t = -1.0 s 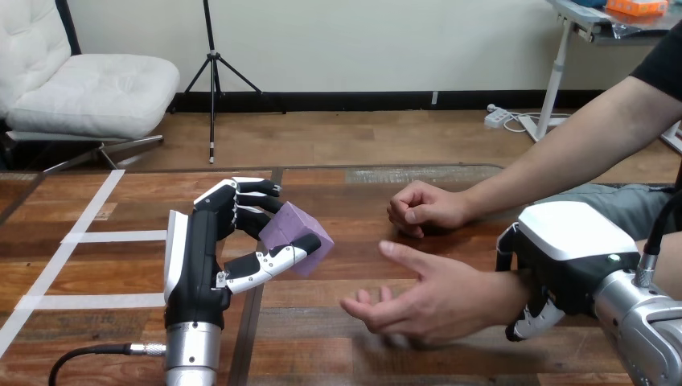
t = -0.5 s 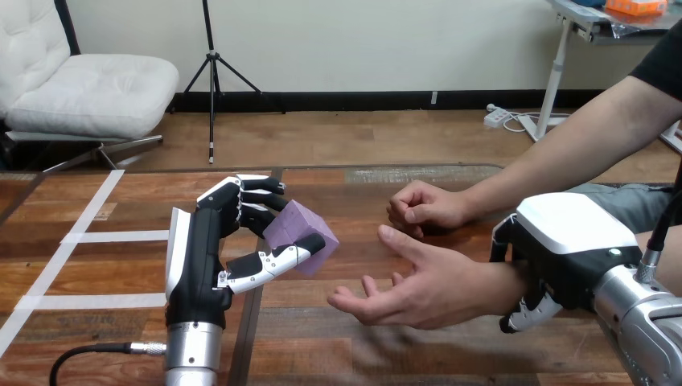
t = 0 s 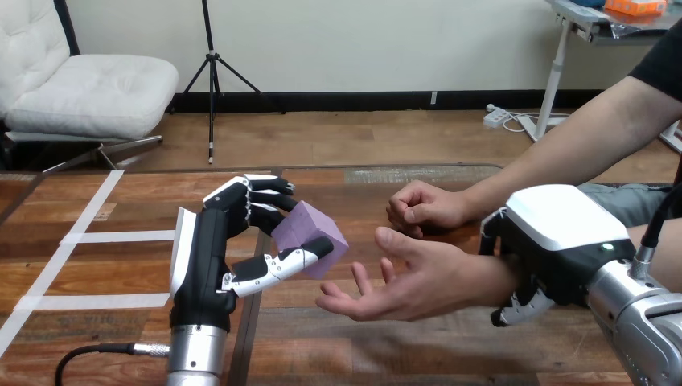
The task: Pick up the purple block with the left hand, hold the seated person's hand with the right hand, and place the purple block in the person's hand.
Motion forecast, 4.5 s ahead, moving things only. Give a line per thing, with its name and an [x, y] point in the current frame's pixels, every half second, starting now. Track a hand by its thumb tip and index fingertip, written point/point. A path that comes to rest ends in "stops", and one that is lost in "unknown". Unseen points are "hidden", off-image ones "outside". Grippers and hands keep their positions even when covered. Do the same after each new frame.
purple block: [310, 240] [329, 246] [345, 253] [349, 260] [349, 267] [350, 273] [351, 274] [351, 271] stops
left robot hand: [331, 245]/[295, 190] [350, 254]/[315, 195] [366, 262]/[332, 200] [369, 271]/[336, 205] [368, 280]/[334, 213] [370, 286]/[337, 218] [377, 294]/[344, 214] [387, 306]/[355, 205] [396, 313]/[351, 190] [398, 319]/[347, 186]
right robot hand: [496, 320]/[485, 258] [486, 311]/[474, 249] [476, 303]/[462, 241] [463, 298]/[450, 239] [458, 300]/[446, 241] [454, 301]/[441, 242] [450, 304]/[430, 237] [446, 309]/[416, 229] [441, 310]/[404, 218] [438, 310]/[396, 211]
human hand on the left: [376, 232]/[315, 302] [368, 227]/[317, 298] [361, 225]/[321, 296] [359, 235]/[328, 304] [356, 244]/[328, 312] [357, 251]/[329, 318] [358, 252]/[329, 315] [357, 251]/[328, 309] stops

